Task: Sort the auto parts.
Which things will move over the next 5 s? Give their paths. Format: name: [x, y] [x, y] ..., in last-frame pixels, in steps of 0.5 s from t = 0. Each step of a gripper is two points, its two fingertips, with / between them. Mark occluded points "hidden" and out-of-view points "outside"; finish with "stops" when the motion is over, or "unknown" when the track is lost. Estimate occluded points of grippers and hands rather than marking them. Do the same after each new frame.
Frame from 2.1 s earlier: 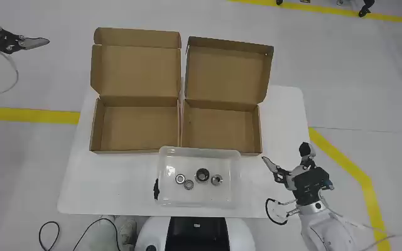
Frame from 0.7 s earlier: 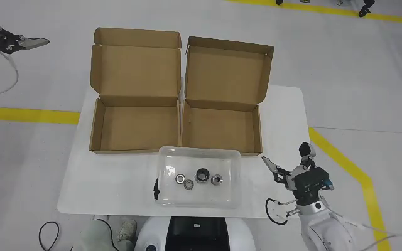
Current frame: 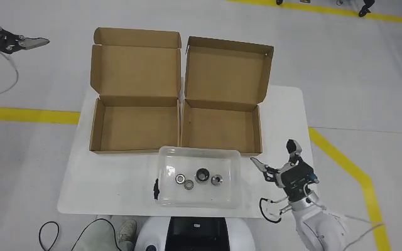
large dark metal cylinder: [202, 176] [202, 176] [202, 176] [202, 176] [202, 176] [202, 176] hidden hidden [196, 167] [190, 151] [186, 137]
right gripper: [251, 158]/[290, 140] [220, 164]/[250, 135] [204, 173]/[227, 137] [198, 182]/[213, 148] [193, 189]/[202, 158] [197, 187]/[202, 162] [197, 185]/[201, 164] [198, 182]/[201, 167] [193, 175]/[196, 159] [185, 160]/[191, 141] [179, 146]/[188, 123]

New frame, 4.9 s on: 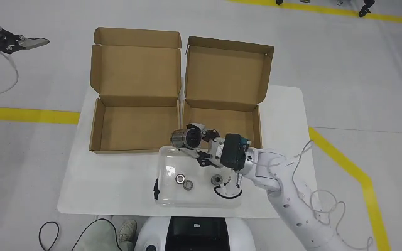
large dark metal cylinder: [186, 139] [188, 128] [191, 118] [193, 110] [195, 116] [197, 122] [198, 124] [199, 125] stops
right gripper: [178, 148]/[187, 125] [180, 138]/[190, 114] [182, 129]/[193, 102] [185, 122]/[196, 95] [188, 125]/[198, 104] [192, 129]/[201, 114] [194, 130]/[202, 117] [195, 131]/[204, 118] [193, 142]/[202, 124] [189, 157]/[200, 131] [186, 171]/[197, 138]

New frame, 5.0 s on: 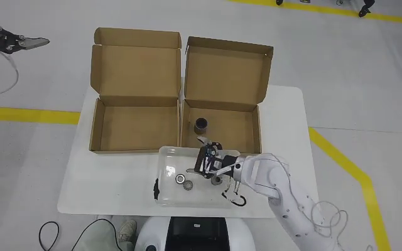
small silver metal cylinder: [217, 180] hidden hidden hidden hidden hidden [189, 166] [183, 163] [185, 159] [195, 156] [205, 149]
right gripper: [186, 171]/[197, 138] [196, 179]/[204, 150] [206, 187]/[211, 163] [212, 188]/[215, 171] [212, 185]/[215, 173] [205, 179]/[209, 167] [191, 174]/[194, 160] [178, 170]/[181, 154] [179, 166]/[184, 150] [190, 162]/[195, 147] [200, 154]/[206, 141]

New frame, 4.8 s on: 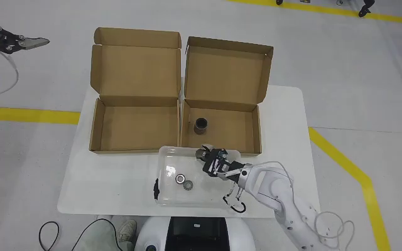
small silver metal cylinder: [203, 154] [208, 141] [214, 127] hidden hidden [216, 130] stops
right gripper: [198, 159]/[203, 146] [204, 146]/[210, 134] [210, 132]/[217, 122] [212, 133]/[219, 123] [206, 133]/[218, 117] [191, 152]/[203, 128] [185, 172]/[192, 148] [185, 184]/[188, 163] [185, 193]/[186, 175] [186, 192]/[187, 175] [187, 190]/[188, 176]

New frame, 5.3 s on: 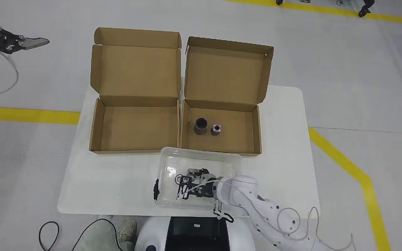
tapered roller bearing: hidden hidden [190, 166] [185, 155] [182, 135] [182, 114] [182, 96] [181, 96] [176, 130] [173, 143] [165, 140]
right gripper: [187, 190]/[188, 178] [187, 182]/[188, 171] [187, 172]/[190, 161] [182, 160]/[186, 148] [178, 140]/[184, 126] [178, 122]/[184, 105] [177, 106]/[185, 85] [176, 106]/[184, 84] [171, 137]/[177, 121] [170, 149]/[174, 136] [163, 145]/[166, 134]

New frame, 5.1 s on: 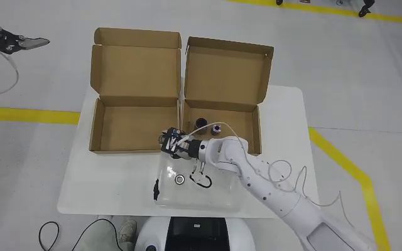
tapered roller bearing: [163, 139] hidden hidden [152, 137] hidden hidden [152, 137] stops
shiny ring bearing: [180, 179] [180, 179] [180, 179] [180, 179] [180, 179] [180, 179] [180, 179] [180, 179] hidden hidden [178, 163]
right gripper: [161, 144]/[165, 134] [152, 140]/[156, 130] [149, 140]/[153, 130] [149, 143]/[153, 130] [146, 149]/[152, 126] [158, 166]/[161, 146] [169, 184]/[171, 166] [176, 188]/[177, 174] [176, 182]/[177, 171] [174, 175]/[176, 163] [175, 168]/[178, 156]

